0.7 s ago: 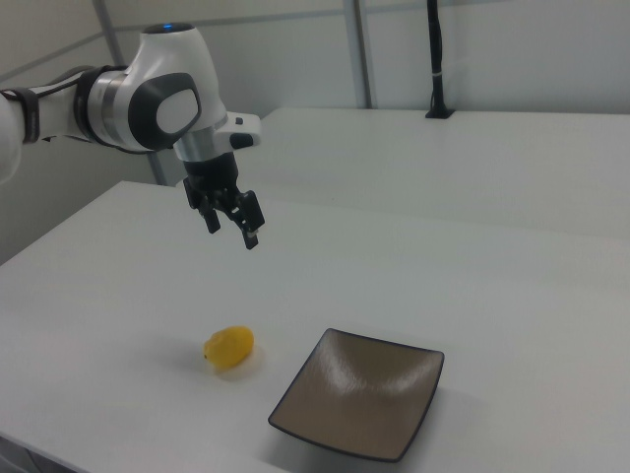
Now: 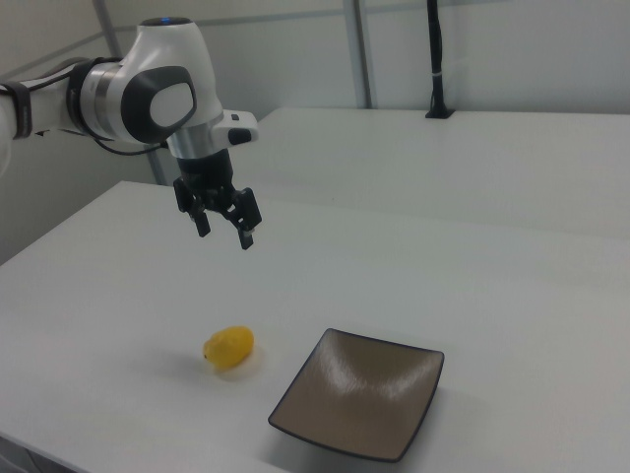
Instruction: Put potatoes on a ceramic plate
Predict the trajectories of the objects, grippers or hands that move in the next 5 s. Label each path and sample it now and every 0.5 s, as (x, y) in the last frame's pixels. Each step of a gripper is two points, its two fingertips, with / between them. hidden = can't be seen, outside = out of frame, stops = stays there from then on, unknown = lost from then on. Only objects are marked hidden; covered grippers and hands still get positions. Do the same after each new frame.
yellow potato: (228, 348) (228, 348) (228, 348) (228, 348) (228, 348) (228, 349) (226, 338) (229, 322) (256, 315) (295, 348) (333, 380)
gripper: (247, 247)/(208, 235) (247, 257)/(205, 248) (237, 288)/(195, 280) (237, 312)/(201, 298) (240, 336)/(210, 317) (244, 357)/(216, 338) (243, 354)/(222, 339) (242, 330)/(221, 316) (277, 322)/(255, 306) (322, 345)/(296, 327) (337, 346)/(301, 321)

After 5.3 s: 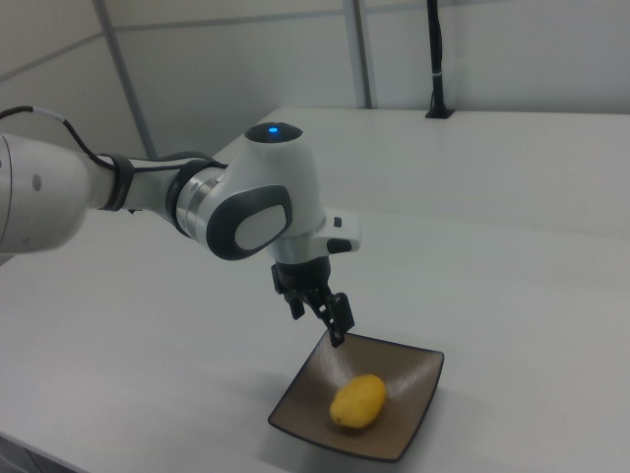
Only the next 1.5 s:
gripper: (338, 344)/(302, 319) (333, 317)/(295, 294) (293, 279)/(251, 263) (253, 249)/(214, 237)

